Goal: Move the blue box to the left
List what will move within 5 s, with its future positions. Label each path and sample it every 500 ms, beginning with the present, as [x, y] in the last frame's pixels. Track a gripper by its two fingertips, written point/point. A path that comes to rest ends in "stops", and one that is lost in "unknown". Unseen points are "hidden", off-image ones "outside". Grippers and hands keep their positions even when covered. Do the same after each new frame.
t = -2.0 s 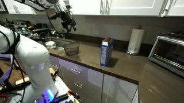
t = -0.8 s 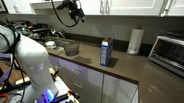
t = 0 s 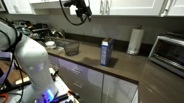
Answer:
gripper: [90, 21]/[83, 22] [92, 27]/[85, 27] [98, 32]/[90, 31] [103, 33]/[94, 32] [103, 33]/[95, 32] [108, 36]/[100, 35] [108, 40]/[99, 39] [106, 42]/[100, 41] [108, 43]/[100, 42] [106, 44]/[102, 43] [104, 43]/[104, 43]

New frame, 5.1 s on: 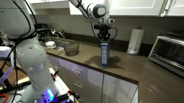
blue cardboard box: [106, 52] [104, 52] [101, 52] [100, 51] [101, 51] [102, 51] [102, 52] [102, 52] [102, 51] [101, 52] [100, 52]
gripper: [104, 43]/[104, 43] [102, 44]/[101, 44] [97, 45]/[97, 45] [97, 43]/[96, 43] [96, 44]/[94, 44] [98, 44]/[92, 44] [101, 44]/[93, 44] [99, 44]/[96, 44] [98, 44]/[98, 44] [97, 45]/[97, 45] [96, 45]/[95, 45]

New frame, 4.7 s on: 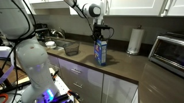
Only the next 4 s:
blue cardboard box: [100, 52] [99, 52] [98, 51] [96, 51] [95, 51] stops
gripper: [96, 45]/[96, 45] [95, 45]/[95, 45] [94, 45]/[93, 45] [91, 45]/[91, 45] [90, 45]/[90, 45] [90, 45]/[89, 45] [90, 45]/[88, 45] [91, 43]/[86, 44] [91, 40]/[85, 41]

